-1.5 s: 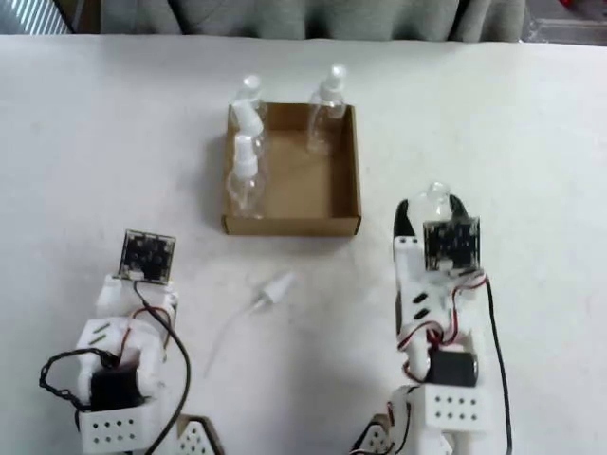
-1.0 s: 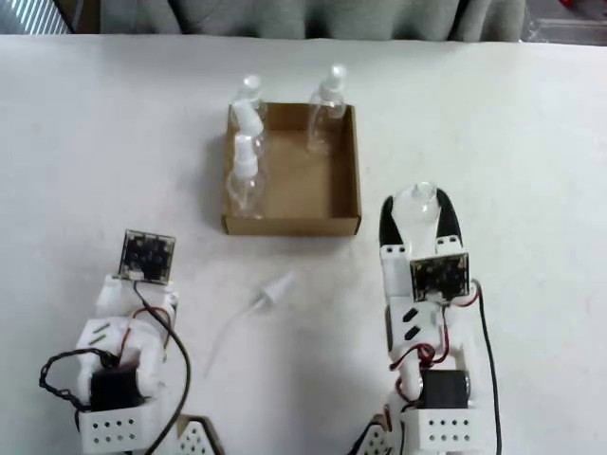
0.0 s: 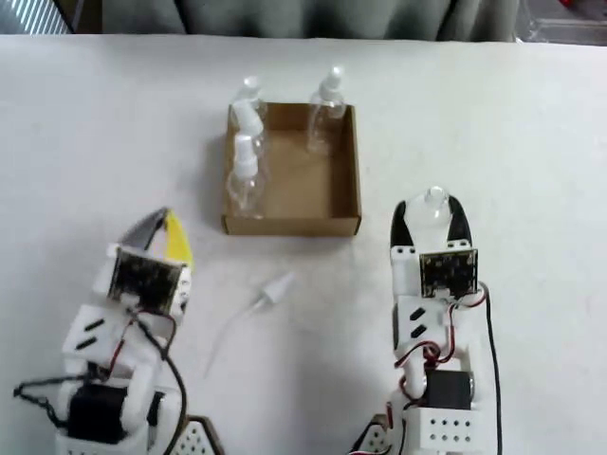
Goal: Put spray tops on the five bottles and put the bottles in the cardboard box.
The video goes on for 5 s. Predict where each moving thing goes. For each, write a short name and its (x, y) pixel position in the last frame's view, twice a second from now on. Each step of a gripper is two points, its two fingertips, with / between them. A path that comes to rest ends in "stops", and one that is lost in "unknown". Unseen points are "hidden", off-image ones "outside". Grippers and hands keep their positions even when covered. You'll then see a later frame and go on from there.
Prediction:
clear plastic bottle: (429, 221) (432, 221) (434, 221) (434, 221) (434, 221) (441, 228) (456, 240) hidden hidden hidden (514, 324)
white spray top with tube: (261, 305) (261, 305) (261, 305) (263, 306) (265, 305) (261, 299) (257, 293) stops
left gripper: (164, 209)/(171, 210) (212, 229)/(227, 237) (261, 249)/(284, 264) (261, 251)/(285, 270) (263, 256)/(287, 276) (262, 265)/(286, 285) (262, 276)/(285, 296) stops
right gripper: (404, 200)/(451, 195) (407, 200)/(453, 196) (410, 200)/(456, 196) (410, 200)/(456, 196) (410, 200)/(456, 196) (417, 208)/(464, 205) (433, 223)/(480, 220) (462, 253)/(510, 253) (481, 280)/(527, 286) (489, 299)/(534, 310) (496, 308)/(541, 322)

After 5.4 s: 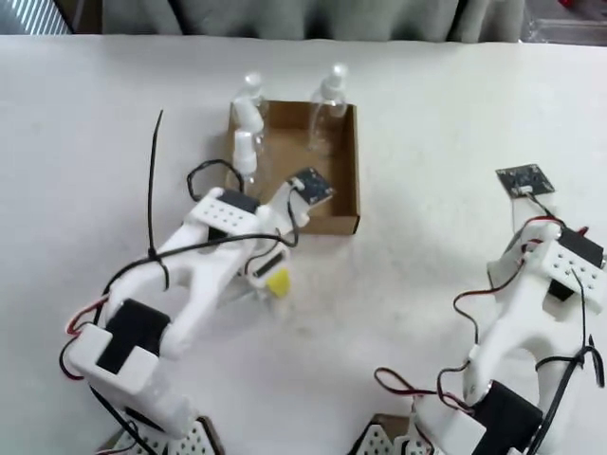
clear plastic bottle: hidden (550, 329) hidden hidden hidden hidden hidden (563, 302) (562, 301) (559, 300) (551, 298)
white spray top with tube: (257, 293) (257, 293) (257, 293) (257, 293) (257, 293) (257, 293) (257, 293) (253, 290) (250, 286) (247, 281) hidden
left gripper: (262, 276)/(284, 296) (262, 276)/(284, 296) (262, 276)/(284, 296) (262, 276)/(281, 297) (262, 276)/(281, 297) (262, 276)/(281, 297) (262, 276)/(281, 297) (260, 274)/(278, 294) (260, 272)/(273, 289) (260, 269)/(269, 284) (259, 267)/(267, 282)
right gripper: (503, 303)/(546, 318) (533, 308)/(573, 326) (526, 299)/(565, 317) (526, 296)/(563, 316) (526, 293)/(561, 317) (523, 290)/(558, 315) (526, 284)/(560, 310) (537, 281)/(571, 309) (538, 279)/(573, 306) (536, 277)/(572, 303) (529, 272)/(568, 295)

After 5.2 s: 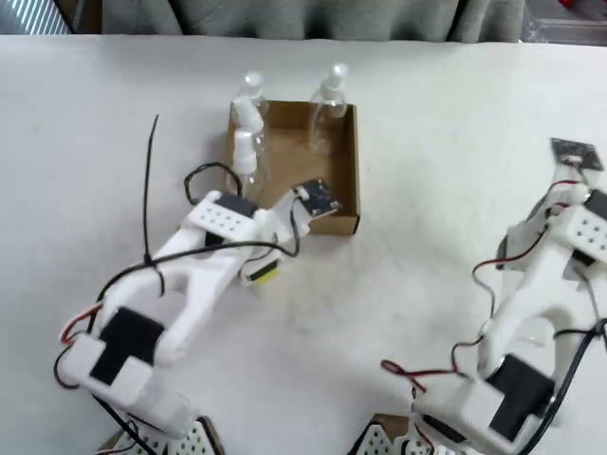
clear plastic bottle: (545, 298) hidden (495, 216) (467, 188) (396, 204) (324, 220) (287, 247) stops
white spray top with tube: hidden hidden hidden hidden hidden (148, 138) (101, 21) (163, 51) (224, 81) (254, 103) (266, 118)
left gripper: (259, 267)/(267, 282) (247, 273)/(256, 287) (246, 266)/(259, 278) (226, 234)/(243, 241) (172, 168)/(201, 173) (119, 101)/(159, 106) (21, 0)/(83, 0) (107, 27)/(157, 21) (193, 55)/(231, 42) (219, 76)/(263, 69) (238, 91)/(277, 84)
right gripper: (525, 270)/(565, 290) (504, 238)/(553, 246) (473, 191)/(526, 197) (443, 164)/(495, 165) (370, 184)/(424, 181) (298, 205)/(354, 196) (257, 239)/(301, 214) stops

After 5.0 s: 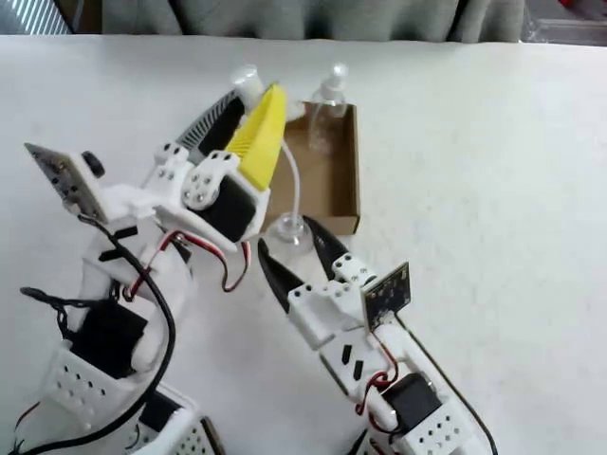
clear plastic bottle: (290, 247) (290, 247) (290, 247) (290, 248) (295, 247) (307, 239) (328, 223) (348, 207) (359, 196) (331, 203) (311, 208)
white spray top with tube: (266, 118) (277, 157) (283, 197) (284, 206) (294, 206) (312, 199) (338, 187) (362, 177) (375, 169) (344, 166) (323, 164)
left gripper: (238, 91)/(277, 84) (255, 131)/(288, 128) (266, 177)/(296, 176) (270, 185)/(301, 188) (272, 190)/(323, 206) (254, 194)/(302, 211) (218, 199)/(237, 202) (201, 211)/(213, 212) (199, 225)/(206, 227) (256, 253)/(264, 260) (302, 275)/(310, 286)
right gripper: (261, 238)/(303, 216) (261, 239)/(303, 216) (261, 239)/(303, 218) (261, 240)/(304, 220) (266, 237)/(310, 217) (279, 227)/(326, 210) (301, 210)/(353, 198) (321, 194)/(378, 185) (332, 182)/(392, 175) (301, 189)/(359, 176) (280, 194)/(337, 177)

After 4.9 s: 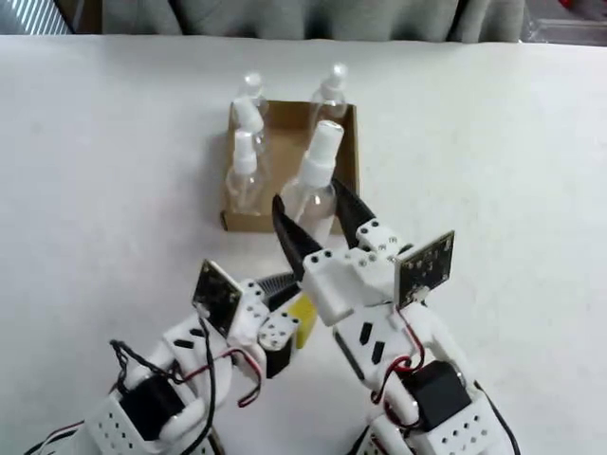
clear plastic bottle: (308, 209) (321, 204) (334, 198) (335, 181) (335, 156) (336, 145) (335, 145) (335, 145) (336, 147) stops
white spray top with tube: (320, 163) (338, 168) (356, 173) (356, 156) (350, 127) (347, 115) stops
left gripper: (302, 276)/(310, 287) (301, 272)/(309, 280) (301, 269)/(307, 274) (224, 247)/(231, 249) (171, 241)/(179, 242) (170, 246)/(177, 247) stops
right gripper: (277, 195)/(333, 177) (294, 188)/(351, 176) (312, 180)/(370, 174) (316, 160)/(370, 158) (315, 137)/(363, 135) (314, 129)/(360, 126) (314, 127)/(359, 124) (313, 125)/(358, 123) (314, 129)/(363, 124) (314, 136)/(375, 128) (323, 143)/(384, 137)

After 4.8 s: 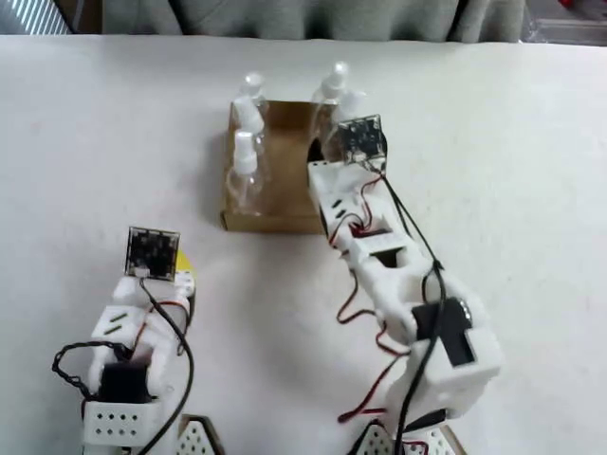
left gripper: (170, 247)/(177, 248) (170, 247)/(177, 248) (170, 247)/(177, 248) (170, 247)/(177, 248) (171, 251)/(178, 252) (173, 284)/(180, 286) (174, 321)/(180, 323) (172, 325)/(178, 328) (172, 330)/(178, 333) stops
right gripper: (317, 138)/(381, 131) (333, 151)/(389, 147) (390, 169)/(401, 169) (412, 215)/(421, 217) (404, 258)/(414, 259) (395, 288)/(405, 290) (392, 298)/(402, 300) (392, 299)/(401, 300) (391, 315)/(400, 316) stops

